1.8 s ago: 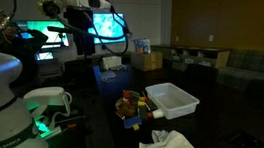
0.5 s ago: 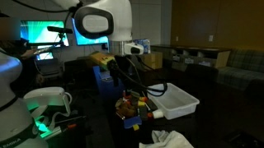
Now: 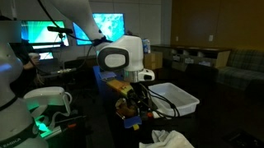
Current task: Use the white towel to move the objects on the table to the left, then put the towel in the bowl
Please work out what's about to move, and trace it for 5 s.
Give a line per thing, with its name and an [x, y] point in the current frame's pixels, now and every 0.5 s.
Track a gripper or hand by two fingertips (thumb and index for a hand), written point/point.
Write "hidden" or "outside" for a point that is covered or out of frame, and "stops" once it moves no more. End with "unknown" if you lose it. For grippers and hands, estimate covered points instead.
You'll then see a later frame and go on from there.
white towel: [167, 142] [167, 142] [167, 142] [167, 142] [166, 143] [165, 145] [150, 142] [131, 139] [125, 136] [131, 133] [126, 125]
blue sponge: [132, 122] [132, 122] [132, 122] [132, 122] [132, 122] [132, 122] [133, 122] [134, 121] [138, 119] [143, 115] [141, 111]
small yellow block: [136, 127] [136, 127] [136, 127] [136, 127] [136, 127] [136, 127] hidden hidden hidden hidden [148, 120]
human hand on the left: [36, 58]/[39, 61] [37, 66]/[40, 69] [35, 71]/[38, 73] [35, 78]/[38, 81] outside outside outside outside [40, 69]/[43, 72] [44, 68]/[47, 70] [48, 66]/[51, 68]
gripper: [142, 115]/[130, 106] [158, 135]/[146, 124] outside/[157, 137] outside/[165, 146] outside outside outside outside [121, 141]/[121, 140] [135, 140]/[134, 139] [128, 130]/[127, 130]

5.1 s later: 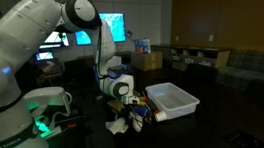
white towel: [124, 123] [121, 116] [119, 110] [117, 103] [117, 98] [119, 97] [123, 104] [134, 114] [153, 126] [161, 129] [161, 126]
blue sponge: [141, 111] [138, 107] [135, 104] [133, 101] [133, 98] stops
human hand on the left: [49, 66]/[52, 68] [53, 64]/[56, 66] [57, 63]/[59, 65] [59, 61]/[62, 63] [57, 56]/[60, 58] [46, 52]/[49, 53] [38, 53]/[41, 55] [40, 60]/[43, 62] [45, 66]/[48, 68] [49, 69]/[52, 71] [53, 68]/[56, 70]
gripper: [125, 128]/[124, 127] [120, 122]/[119, 121] [117, 115]/[117, 114] [116, 105]/[115, 105] [118, 99]/[118, 98] [120, 98]/[119, 97] [119, 104]/[119, 103] [133, 118]/[132, 117] [154, 129]/[154, 127] [166, 135]/[165, 134] [168, 134]/[167, 133]

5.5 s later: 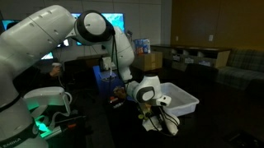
white towel: [161, 124] [152, 115] [143, 107] [135, 100] [130, 95] [134, 95] [139, 94] [137, 101] [129, 115] [119, 119] [111, 111]
translucent white plastic tub: [172, 99] [169, 96] [167, 93] stops
brown plush toy: [121, 92] [121, 92] [120, 92] [118, 91] [116, 88] [116, 88] [116, 88] [116, 88] hidden hidden hidden
blue sponge: [133, 97] [133, 97] hidden hidden [121, 95] [121, 95] [121, 95] [121, 95] hidden hidden [121, 95]
small yellow block: [146, 118] [140, 114] hidden hidden hidden hidden hidden hidden hidden hidden hidden
human hand on the left: [57, 67]/[60, 69] [62, 66]/[65, 68] [64, 64]/[67, 66] [64, 61]/[67, 62] [63, 57]/[66, 59] [55, 54]/[58, 55] [47, 50]/[50, 52] [40, 52]/[43, 54] [39, 60]/[42, 62] [45, 62]/[47, 64] [54, 61]/[57, 63]
gripper: [161, 126]/[160, 125] [152, 117]/[151, 116] [144, 110]/[143, 109] [134, 102]/[133, 102] [130, 98]/[129, 98] [137, 95]/[137, 95] [143, 91]/[142, 91] [141, 100]/[141, 100] [133, 117]/[132, 116] [121, 123]/[120, 122] [112, 114]/[111, 113]

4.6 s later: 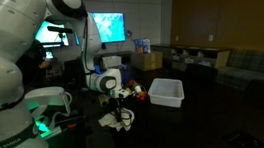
white towel: [117, 119] [111, 110] [111, 101] [110, 95] [110, 89] [114, 85] [119, 84] [126, 90] [135, 97] [141, 102] [142, 102]
blue sponge: hidden [121, 95] [123, 93] [126, 91] [125, 90] [125, 90] [125, 90] hidden [123, 90] stops
human hand on the left: [46, 62]/[49, 64] [55, 61]/[58, 63] [61, 59]/[64, 61] [63, 57]/[66, 59] [64, 54]/[67, 56] [64, 52]/[66, 54] [63, 52]/[65, 53] [63, 55]/[65, 56] [65, 59]/[68, 61] [72, 62]/[74, 64] [78, 63]/[80, 65]
gripper: [118, 122]/[118, 121] [111, 112]/[111, 111] [112, 103]/[111, 103] [110, 95]/[110, 95] [110, 89]/[110, 88] [114, 84]/[113, 83] [120, 84]/[120, 83] [125, 90]/[124, 89] [135, 98]/[134, 98] [142, 105]/[141, 104] [143, 104]/[142, 103]

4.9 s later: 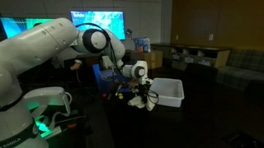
white towel: [142, 102] [144, 100] [140, 95] [132, 88] [138, 83] [143, 78] [151, 71] [160, 69] [165, 75] [171, 90] [173, 96]
human hand on the left: [78, 63]/[80, 65] [80, 63]/[83, 65] outside outside outside outside outside [76, 45]/[79, 46] [84, 53]/[87, 54] outside outside
gripper: [143, 104]/[142, 104] [145, 103]/[145, 102] [141, 96]/[140, 96] [133, 89]/[132, 89] [135, 85]/[135, 85] [143, 78]/[143, 77] [151, 70]/[151, 70] [162, 69]/[161, 69] [166, 75]/[165, 75] [172, 80]/[170, 79] [176, 74]/[170, 71]

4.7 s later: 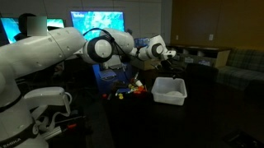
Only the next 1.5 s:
gripper: [175, 78]/[171, 76] [172, 69]/[166, 66] [160, 61]/[153, 57] [149, 54]/[143, 50]

